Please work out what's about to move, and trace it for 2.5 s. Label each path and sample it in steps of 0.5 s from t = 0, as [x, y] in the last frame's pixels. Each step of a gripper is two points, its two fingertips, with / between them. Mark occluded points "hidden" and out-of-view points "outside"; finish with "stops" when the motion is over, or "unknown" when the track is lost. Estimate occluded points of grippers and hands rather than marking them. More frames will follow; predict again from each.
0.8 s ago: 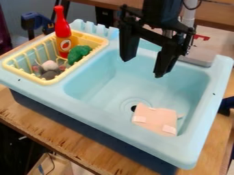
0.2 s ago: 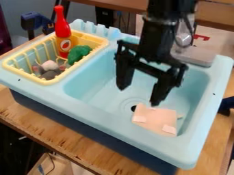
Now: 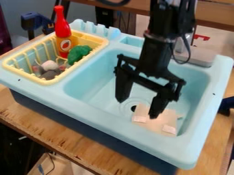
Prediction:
folded pink cloth: [155, 122] [155, 122] [155, 122] [166, 110] [172, 103] [171, 102]
black robot gripper: [121, 101]/[153, 118] [127, 116]/[157, 131] [132, 124]/[161, 139] [144, 108]/[171, 122] [154, 92]/[181, 106] [159, 77]/[190, 92]

